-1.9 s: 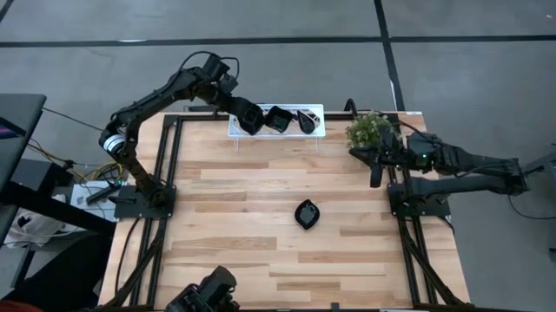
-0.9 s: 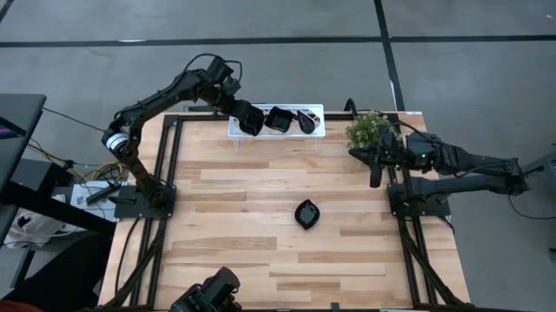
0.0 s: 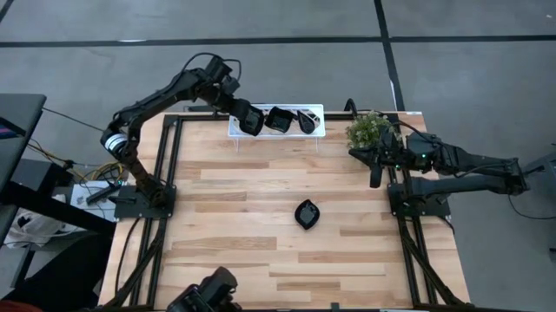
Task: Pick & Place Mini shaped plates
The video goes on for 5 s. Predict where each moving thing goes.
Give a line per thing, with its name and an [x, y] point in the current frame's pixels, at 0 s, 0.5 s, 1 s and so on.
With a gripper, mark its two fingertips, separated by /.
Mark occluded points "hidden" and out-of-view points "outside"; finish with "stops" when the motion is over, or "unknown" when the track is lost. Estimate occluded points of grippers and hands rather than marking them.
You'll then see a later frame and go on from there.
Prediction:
robot's left gripper: [241, 116]/[243, 116] [234, 106]/[237, 108] [246, 107]/[249, 109] [260, 119]/[262, 123] [240, 132]/[241, 136] [226, 147]/[227, 151] [222, 150]/[223, 154] stops
robot's right gripper: [347, 152]/[347, 152] [347, 152]/[347, 152] [347, 152]/[347, 152] [346, 152]/[346, 152] [342, 154]/[342, 154] [324, 167]/[324, 167] [311, 182]/[311, 181] [312, 197]/[314, 193] [314, 203]/[316, 198] [316, 201]/[319, 197] [313, 207]/[316, 203]

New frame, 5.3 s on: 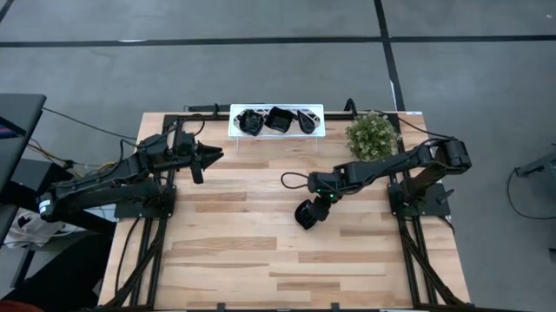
black leaf-shaped mini plate: [307, 214] [307, 214] [306, 214] [304, 216] [303, 217] [303, 218] [301, 215] [296, 208] [287, 190] [279, 172] [275, 160]
robot's left gripper: [222, 149]/[223, 153] [222, 149]/[223, 153] [222, 149]/[223, 153] [222, 149]/[223, 153] [222, 148]/[223, 152] [222, 148]/[223, 152] [222, 148]/[223, 152] [222, 148]/[223, 153] [227, 156]/[228, 161] [231, 156]/[233, 165] [235, 153]/[238, 161]
robot's right gripper: [314, 207]/[316, 202] [316, 207]/[319, 203] [310, 212]/[312, 208] [309, 214]/[311, 209] [303, 214]/[306, 209] [304, 212]/[305, 210] [304, 211]/[304, 211] [300, 202]/[300, 202] [288, 180]/[288, 180] [285, 163]/[285, 163] [282, 153]/[282, 153]

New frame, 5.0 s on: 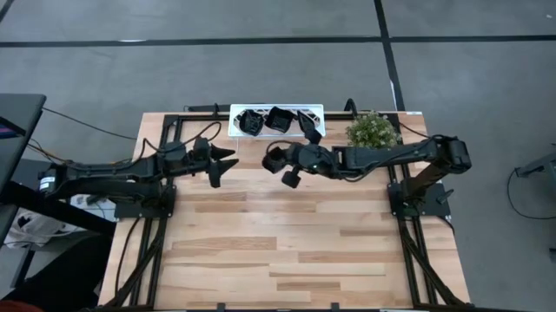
black leaf-shaped mini plate: [275, 160] [263, 158] [253, 157] [250, 157] stops
robot's right gripper: [282, 153]/[282, 153] [266, 145]/[266, 145] [258, 144]/[258, 144] [255, 143]/[255, 143] [253, 146]/[253, 146] [252, 148]/[252, 148] [251, 150]/[251, 150] [251, 151]/[251, 151] [249, 149]/[249, 149] [248, 152]/[249, 149] [248, 156]/[250, 149]

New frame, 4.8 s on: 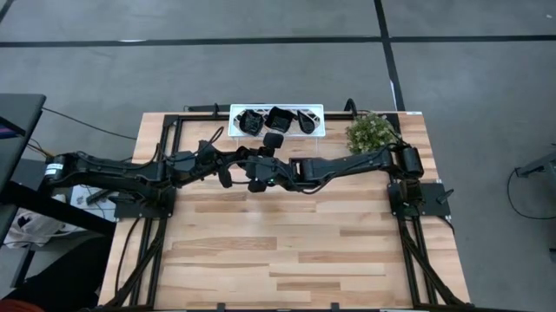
black leaf-shaped mini plate: [247, 159] [247, 158] [247, 158] [246, 156] [247, 149] [247, 138] [244, 130] [243, 126] [246, 124] [248, 122] [250, 120]
robot's left gripper: [240, 153]/[240, 153] [240, 154]/[240, 154] [239, 154]/[240, 154] [238, 152]/[238, 152] [240, 148]/[240, 148] [239, 134]/[239, 134] [236, 128]/[236, 128] [236, 123]/[236, 123] [243, 120]/[243, 120] [241, 114]/[241, 114] [242, 119]/[242, 119]
robot's right gripper: [247, 155]/[249, 150] [249, 157]/[252, 148] [253, 152]/[258, 142] [264, 152]/[269, 142] [293, 156]/[293, 156] [294, 163]/[294, 163] [294, 166]/[294, 166] [301, 159]/[301, 159] [314, 159]/[314, 159] stops

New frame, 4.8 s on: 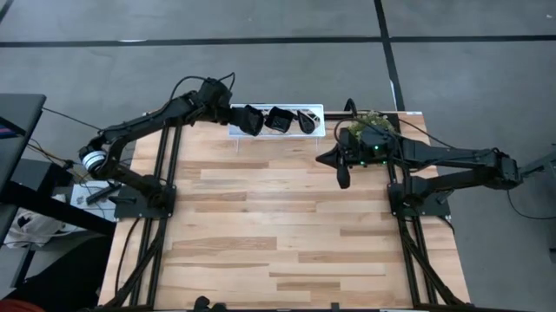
robot's left gripper: [242, 118]/[242, 118] [242, 119]/[242, 119] [239, 116]/[242, 117] [235, 113]/[239, 114] [245, 121]/[248, 124] [253, 129]/[255, 132] [257, 133]/[259, 137] [230, 139]/[231, 143] [212, 144]/[213, 149] [213, 149]/[214, 153] [211, 150]/[211, 154]
robot's right gripper: [316, 159]/[316, 159] [316, 157]/[316, 157] [316, 157]/[316, 157] [316, 157]/[316, 157] [316, 158]/[316, 158] [316, 158]/[316, 158] [317, 156]/[317, 156] [330, 146]/[330, 146] [337, 144]/[337, 144] stops

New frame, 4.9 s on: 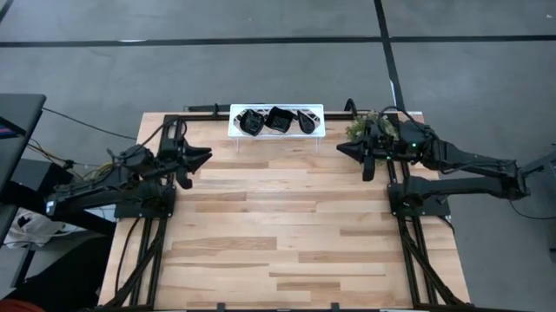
robot's left gripper: [211, 149]/[212, 154] [202, 149]/[202, 153] [200, 149]/[201, 153] [200, 150]/[200, 154] [205, 151]/[206, 155] [211, 155]/[211, 159] stops
robot's right gripper: [339, 146]/[339, 146] [349, 143]/[349, 143] [343, 152]/[343, 152] [362, 152]/[362, 152] [360, 156]/[360, 156] [352, 159]/[352, 159] [354, 164]/[354, 164] stops

